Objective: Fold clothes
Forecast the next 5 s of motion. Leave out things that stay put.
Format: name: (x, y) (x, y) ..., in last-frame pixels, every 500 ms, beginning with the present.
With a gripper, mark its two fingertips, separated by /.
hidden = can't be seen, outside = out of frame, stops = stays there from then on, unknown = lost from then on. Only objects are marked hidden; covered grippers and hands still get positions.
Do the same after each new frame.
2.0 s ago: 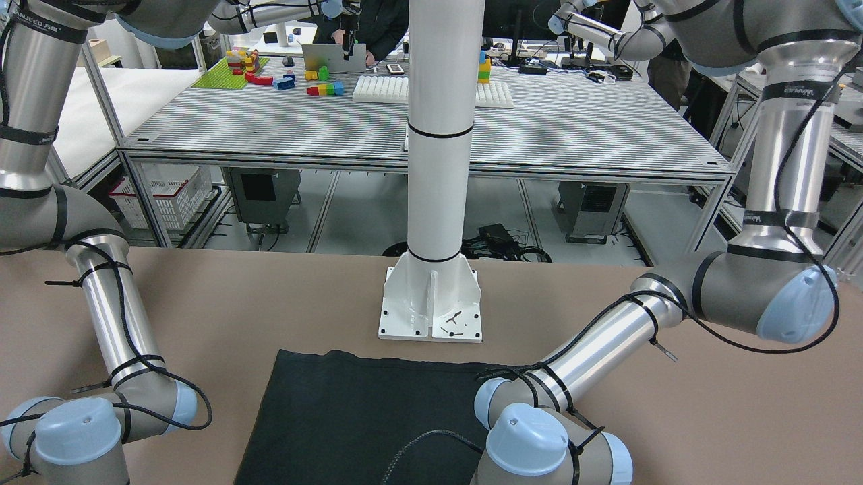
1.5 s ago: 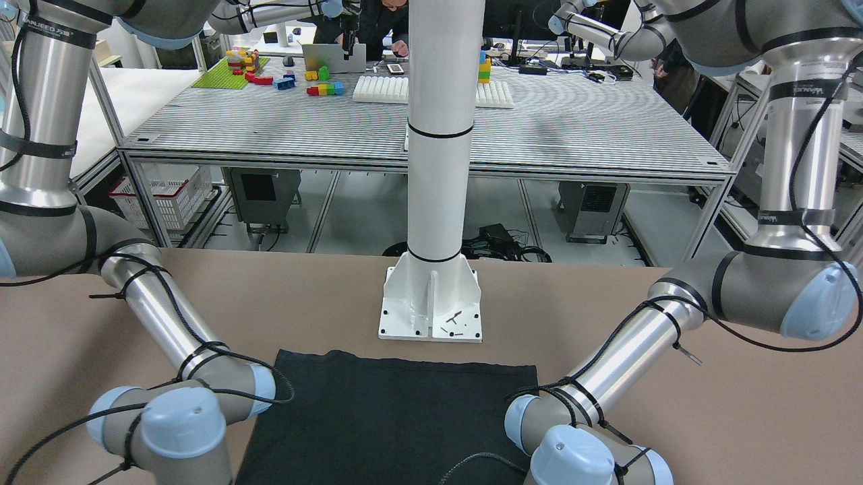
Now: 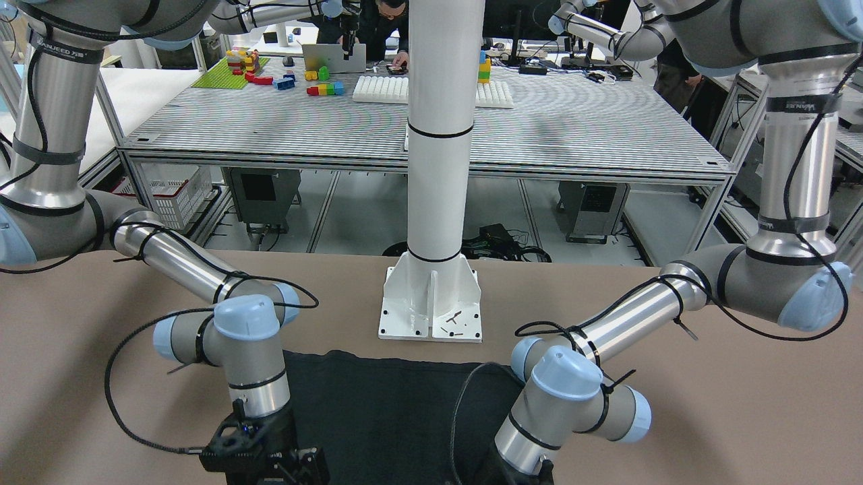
left gripper: outside outside (279, 377)/(310, 379) (271, 371)/(302, 372) (261, 364)/(292, 364) (260, 364)/(291, 364) (260, 364)/(291, 364) (261, 364)/(292, 364) (262, 364)/(293, 365) stops
right gripper: outside outside (494, 381)/(526, 389) (504, 375)/(536, 382) (516, 367)/(547, 372) (517, 367)/(545, 372) (518, 368)/(542, 373) (523, 368)/(537, 372) (528, 369)/(533, 371) stops

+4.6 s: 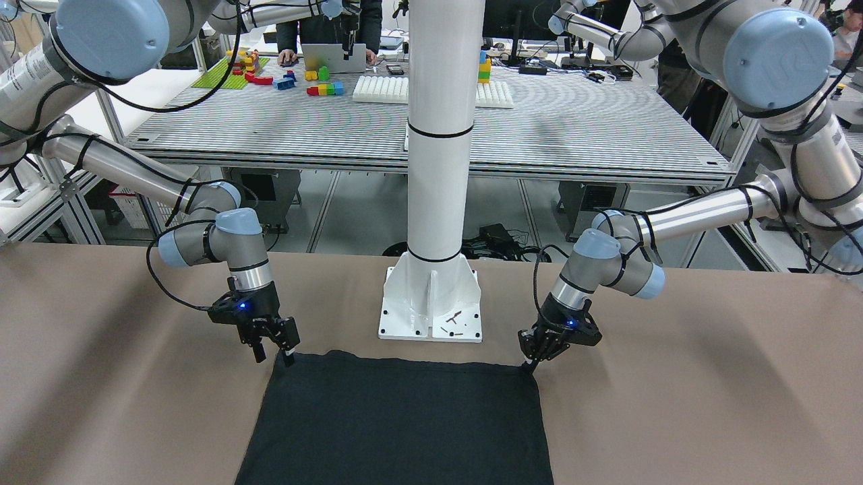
black T-shirt: (399, 424) (399, 424) (399, 424) (399, 424) (400, 420) (400, 415) (404, 404) (415, 391) (417, 401) (417, 417) (413, 442)
left gripper: (259, 361)/(290, 364) (267, 357)/(293, 360) (276, 353)/(295, 355) (285, 352)/(292, 352) (284, 346)/(289, 346) (282, 340)/(287, 339) (294, 314)/(299, 312) (317, 277)/(322, 274) (285, 327)/(291, 324) (258, 381)/(265, 378) (238, 440)/(246, 437)
right gripper: (526, 368)/(530, 369) (526, 368)/(530, 369) (526, 368)/(530, 369) (525, 367)/(529, 368) (519, 348)/(523, 350) (513, 328)/(517, 330) (508, 295)/(512, 297) (513, 266)/(517, 269) (535, 314)/(541, 316) (547, 342)/(554, 344) outside

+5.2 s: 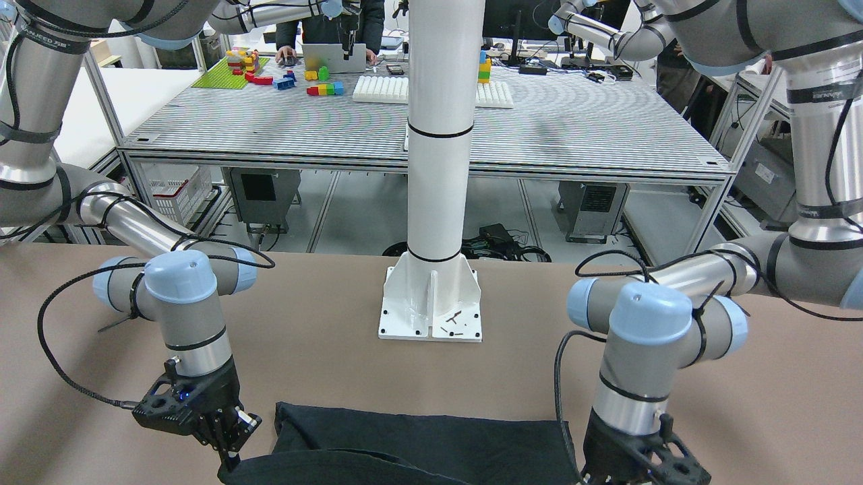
left gripper: (228, 469)/(236, 466) (237, 460)/(260, 456) (247, 451)/(285, 446) (257, 441)/(309, 436) (260, 440)/(315, 435) (264, 439)/(319, 434) (264, 439)/(320, 434) (266, 438)/(321, 434) (270, 438)/(324, 434) (275, 452)/(329, 448) (284, 470)/(334, 467)
right gripper: outside outside outside (558, 441)/(601, 451) (553, 434)/(580, 441) (546, 427)/(557, 430) (558, 438)/(565, 439) outside outside outside outside

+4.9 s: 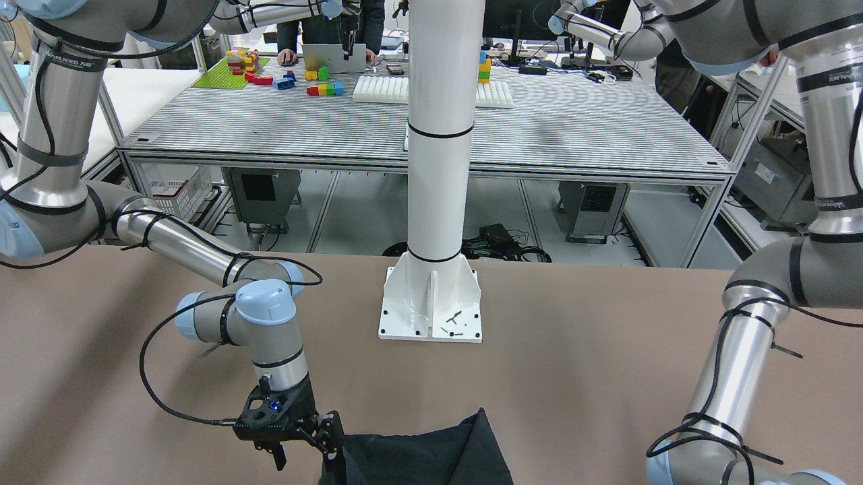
black T-shirt: (419, 458) (419, 458) (419, 458) (419, 458) (420, 456) (424, 447) (417, 439) (402, 434) stops
left gripper: (279, 469)/(333, 465) (299, 476)/(337, 473) (319, 482)/(341, 482) (329, 484)/(341, 484) (334, 479)/(342, 479) (344, 449)/(352, 447) (340, 427)/(349, 424) (325, 414)/(335, 412) (327, 406)/(352, 405) (329, 401)/(364, 401) (335, 405)/(355, 404)

